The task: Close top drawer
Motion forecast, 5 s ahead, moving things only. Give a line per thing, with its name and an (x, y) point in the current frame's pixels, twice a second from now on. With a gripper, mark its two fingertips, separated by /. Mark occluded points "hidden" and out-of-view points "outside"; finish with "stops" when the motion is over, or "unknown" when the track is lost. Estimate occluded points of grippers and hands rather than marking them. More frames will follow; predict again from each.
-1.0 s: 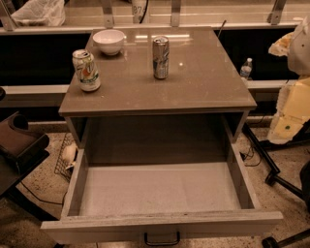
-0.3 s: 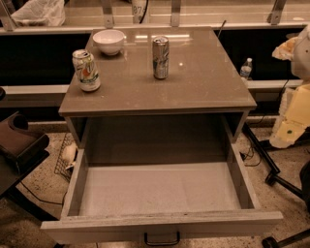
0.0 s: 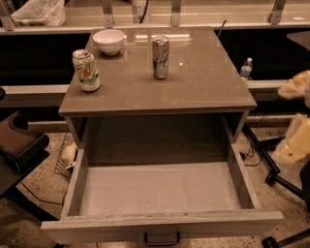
gray wooden drawer with black handle: (159, 177) (159, 177) (159, 177) (159, 177) (159, 177) (159, 175) (159, 169) (158, 163) (158, 159) (157, 147) (156, 138)
robot gripper with yellow fingers: (279, 92)/(275, 157) (286, 160)/(281, 187) (284, 220)/(284, 224) (275, 240)/(275, 242) (258, 239)/(258, 242) (242, 229)/(242, 233) (236, 221)/(237, 227) (224, 205)/(224, 210) (218, 197)/(218, 201) (209, 182)/(209, 186) (194, 164)/(194, 167)

